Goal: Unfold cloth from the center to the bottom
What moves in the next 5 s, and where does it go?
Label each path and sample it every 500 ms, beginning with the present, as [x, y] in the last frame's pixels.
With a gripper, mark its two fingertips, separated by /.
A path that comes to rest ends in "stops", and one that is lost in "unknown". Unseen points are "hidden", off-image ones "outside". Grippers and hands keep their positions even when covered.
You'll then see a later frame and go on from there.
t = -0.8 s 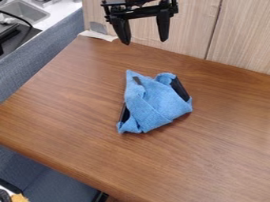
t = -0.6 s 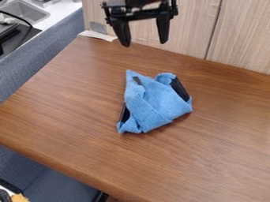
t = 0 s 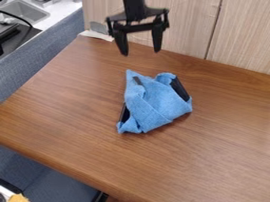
blue cloth: [152, 102] [152, 103] [152, 103] [152, 103] [151, 101] [153, 102] [155, 110] [152, 123] [150, 132] stops
black robot gripper: [126, 56]/[157, 52] [120, 71]/[149, 66] [124, 78]/[145, 74] [127, 82]/[140, 80] [130, 72]/[138, 71] [143, 63]/[152, 62] [156, 83]/[166, 82] [153, 124]/[163, 127] [143, 153]/[155, 159] [136, 145]/[165, 156] [132, 140]/[170, 154]

